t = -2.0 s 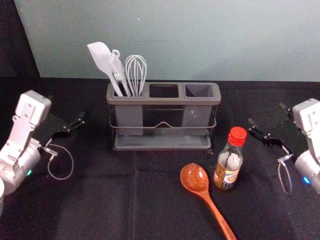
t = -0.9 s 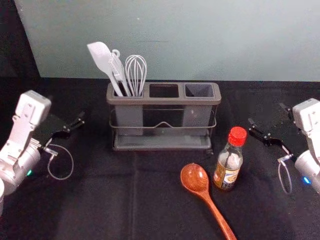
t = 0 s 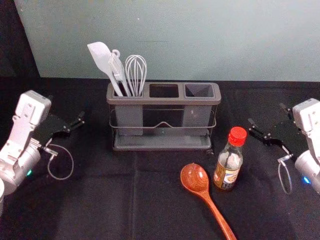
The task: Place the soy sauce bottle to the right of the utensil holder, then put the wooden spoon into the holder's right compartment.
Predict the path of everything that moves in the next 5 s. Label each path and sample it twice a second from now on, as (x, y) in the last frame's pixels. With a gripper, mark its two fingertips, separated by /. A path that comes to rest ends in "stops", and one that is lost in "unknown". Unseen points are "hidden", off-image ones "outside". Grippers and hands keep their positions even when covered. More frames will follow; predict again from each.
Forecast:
soy sauce bottle with red cap: (230, 160) (230, 160) (230, 160) (230, 160) (230, 160) (230, 160) (230, 160) (234, 157) (239, 153) (243, 144) (248, 128)
robot's right gripper: (250, 122)/(279, 107) (256, 125)/(285, 109) (259, 138)/(290, 120) (263, 158)/(294, 137) (242, 161)/(271, 140) (223, 146)/(251, 126) (217, 138)/(245, 120) (219, 136)/(237, 124) (226, 132)/(236, 125) (242, 119)/(253, 112) (245, 102)/(255, 97)

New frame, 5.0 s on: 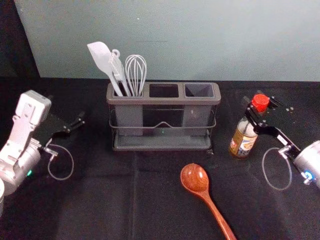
soy sauce bottle with red cap: (248, 128) (239, 119) (232, 115) (229, 115) stops
robot's right gripper: (245, 102)/(255, 97) (235, 92)/(245, 88) (229, 88)/(240, 84) (231, 80)/(255, 72) (241, 77)/(269, 68) (240, 94)/(269, 81) (215, 130)/(243, 109) (198, 148)/(224, 124) (200, 146)/(226, 122) (192, 168)/(217, 145) (199, 177)/(227, 158)

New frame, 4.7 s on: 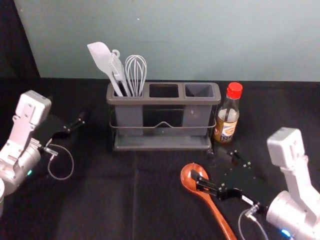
wooden spoon: (206, 196) (206, 196) (206, 196) (206, 196) (206, 196) (206, 196) (206, 196) (206, 196) (209, 191) (220, 168) (231, 135)
robot's right gripper: (193, 176)/(219, 154) (201, 180)/(229, 162) (191, 190)/(217, 172) (183, 189)/(208, 171) (181, 186)/(206, 168) (179, 187)/(204, 168) (180, 188)/(204, 169) (181, 187)/(204, 170) (183, 180)/(205, 165) (193, 153)/(218, 137) (207, 116)/(236, 99)

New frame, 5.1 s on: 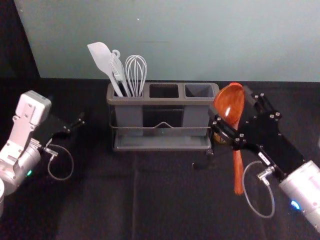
wooden spoon: (233, 127) (244, 113) (245, 107) (246, 101) (233, 74) (220, 47) (209, 29) (202, 25) (197, 34) (198, 53) (198, 67)
robot's right gripper: (210, 110)/(240, 92) (224, 97)/(260, 77) (225, 97)/(260, 76) (228, 89)/(264, 69) (214, 53)/(246, 34) (199, 27)/(230, 8) (190, 14)/outside (183, 10)/outside (178, 20)/(205, 2) (178, 41)/(204, 24) (182, 55)/(206, 39)

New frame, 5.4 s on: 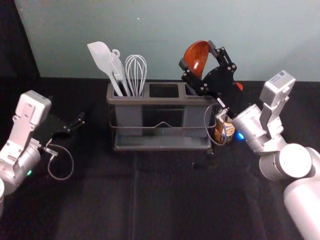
wooden spoon: (199, 76) (191, 86) stops
robot's right gripper: (181, 62)/(206, 46) (179, 62)/(208, 42) (190, 46)/(222, 26) (231, 32)/(267, 14) (272, 44)/(310, 33) (263, 85)/(297, 76) (260, 99)/(292, 90) stops

